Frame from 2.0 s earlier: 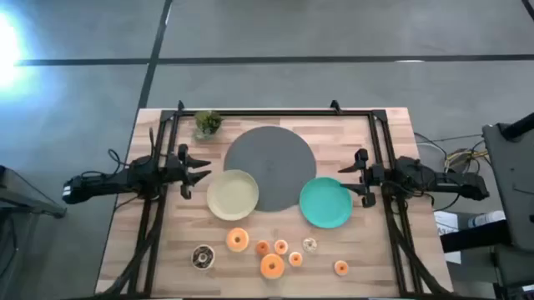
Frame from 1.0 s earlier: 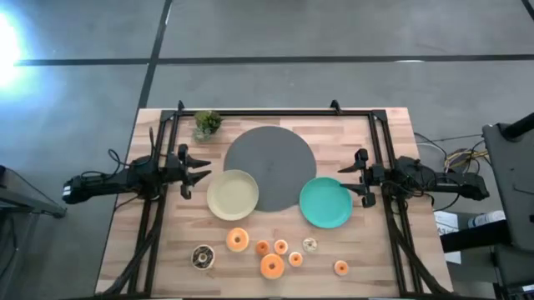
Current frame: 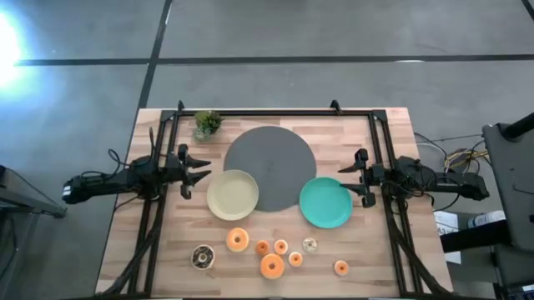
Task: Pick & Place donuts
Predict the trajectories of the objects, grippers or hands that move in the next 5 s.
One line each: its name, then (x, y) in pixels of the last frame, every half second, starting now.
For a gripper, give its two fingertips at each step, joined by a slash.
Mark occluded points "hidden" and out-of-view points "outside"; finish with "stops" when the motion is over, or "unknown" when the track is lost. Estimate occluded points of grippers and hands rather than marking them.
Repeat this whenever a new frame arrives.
robot's right gripper: (339, 185)/(337, 173) (339, 185)/(337, 173) (339, 178)/(337, 169) (344, 159)/(340, 159) (329, 192)/(332, 190) (339, 246)/(348, 240) (339, 277)/(346, 268) (335, 278)/(343, 269) (336, 281)/(343, 272) (338, 278)/(344, 269) (340, 274)/(345, 266)

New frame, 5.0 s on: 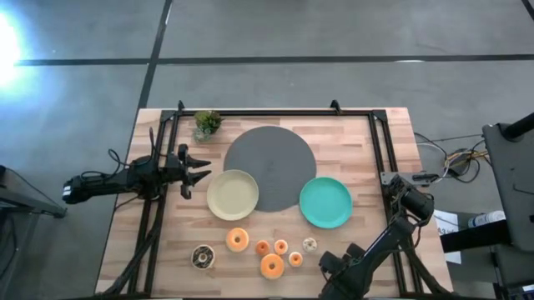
small yellow-iced donut: hidden hidden (325, 208) (324, 206) (324, 204) (322, 200) (320, 190) (319, 181) (320, 180) (324, 179) (328, 178)
robot's left gripper: (211, 166)/(212, 172) (211, 166)/(212, 172) (211, 166)/(212, 172) (211, 166)/(212, 172) (201, 152)/(199, 155) (197, 140)/(193, 140) (242, 161)/(243, 162) (279, 176)/(281, 179) (296, 176)/(295, 177) (309, 183)/(307, 182) (318, 183)/(315, 178)
robot's right gripper: (340, 274)/(345, 266) (332, 262)/(332, 262) (323, 226)/(323, 226) (324, 201)/(324, 201) (323, 205)/(323, 205) (322, 202)/(322, 202) (320, 190)/(320, 190) (319, 180)/(319, 181) (319, 182)/(319, 182) (325, 175)/(325, 175) (325, 177)/(325, 177)

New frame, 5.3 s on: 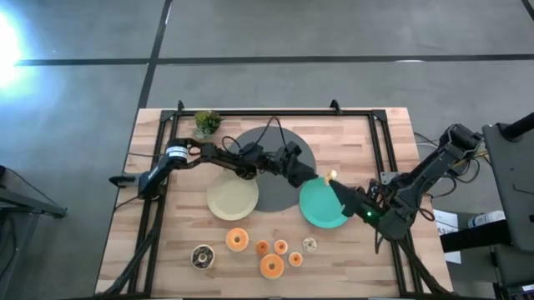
small yellow-iced donut: (330, 178) (329, 178) (328, 178) (328, 178) (328, 178) (328, 179) (322, 187) (314, 193) (311, 193) stops
robot's left gripper: (316, 176)/(313, 171) (321, 179)/(318, 176) (328, 179)/(326, 175) (328, 176)/(325, 173) (326, 176)/(325, 175) (327, 178)/(327, 178) (320, 194)/(320, 194) (312, 187)/(312, 188) (309, 189)/(311, 191) (304, 177)/(306, 181) (263, 177)/(263, 180)
robot's right gripper: (330, 181)/(330, 181) (328, 182)/(329, 182) (328, 183)/(328, 183) (327, 183)/(327, 183) (328, 181)/(328, 181) (329, 187)/(331, 185) (335, 199)/(337, 195) (333, 199)/(335, 194) (333, 198)/(335, 194) (316, 204)/(318, 199) (299, 194)/(302, 187)

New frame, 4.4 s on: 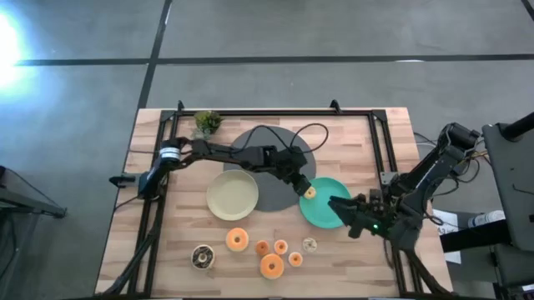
robot's left gripper: (305, 180)/(308, 183) (272, 173)/(273, 177) (239, 178)/(240, 180) stops
robot's right gripper: (326, 202)/(328, 197) (303, 190)/(305, 183) (307, 229)/(310, 220) (311, 258)/(311, 248) (311, 257)/(311, 248) (307, 251)/(307, 245) (307, 256)/(308, 248) (309, 253)/(310, 245) (312, 250)/(312, 249) (328, 209)/(328, 209) (322, 190)/(323, 188)

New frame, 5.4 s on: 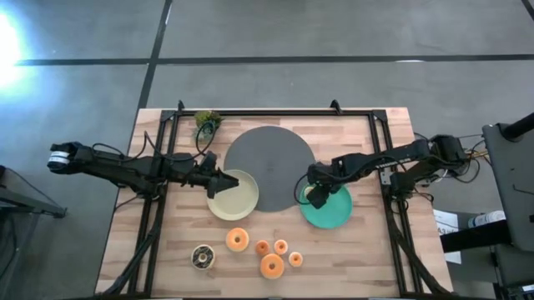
small blue-iced donut: (295, 259) (295, 259) (295, 259) (295, 259) (295, 259) (295, 259) (295, 259) (295, 259) (295, 259) (297, 253) (303, 221)
robot's left gripper: (238, 180)/(238, 182) (261, 172)/(262, 173) (296, 175)/(297, 178) (315, 181)/(316, 183) (316, 185)/(317, 187) (309, 180)/(310, 183) (264, 179)/(265, 182) (249, 190)/(250, 193) (249, 192)/(250, 196) (249, 192)/(250, 196) (257, 188)/(257, 191)
robot's right gripper: (318, 196)/(323, 191) (316, 200)/(319, 191) (316, 201)/(318, 193) (317, 202)/(319, 193) (316, 199)/(319, 190) (329, 200)/(333, 191) (318, 247)/(316, 237) (299, 271)/(297, 262) (297, 269)/(296, 260) (297, 260)/(298, 260) (300, 216)/(300, 216)

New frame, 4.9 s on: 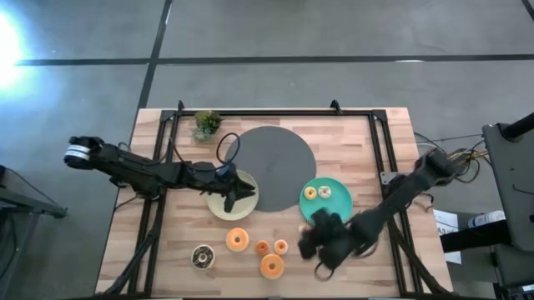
small blue-iced donut: (304, 231) (299, 180) (298, 173) (298, 172) (298, 172) (295, 178) hidden hidden hidden (307, 210) (308, 211)
robot's left gripper: (255, 188)/(256, 192) (270, 181)/(271, 185) (283, 169)/(287, 180) (293, 171)/(297, 182) (297, 169)/(300, 175) (293, 177)/(293, 177) (303, 201)/(303, 202) (309, 203)/(309, 203) (309, 204)/(308, 207) (305, 200)/(304, 205) (273, 202)/(273, 207)
robot's right gripper: (302, 231)/(302, 231) (298, 180)/(298, 180) (298, 172)/(298, 172) (298, 171)/(298, 171) (298, 171)/(298, 171) (313, 191)/(317, 191) (328, 181)/(333, 180) (329, 177)/(334, 176) (333, 170)/(338, 169) (333, 170)/(338, 170) (328, 196)/(333, 193)

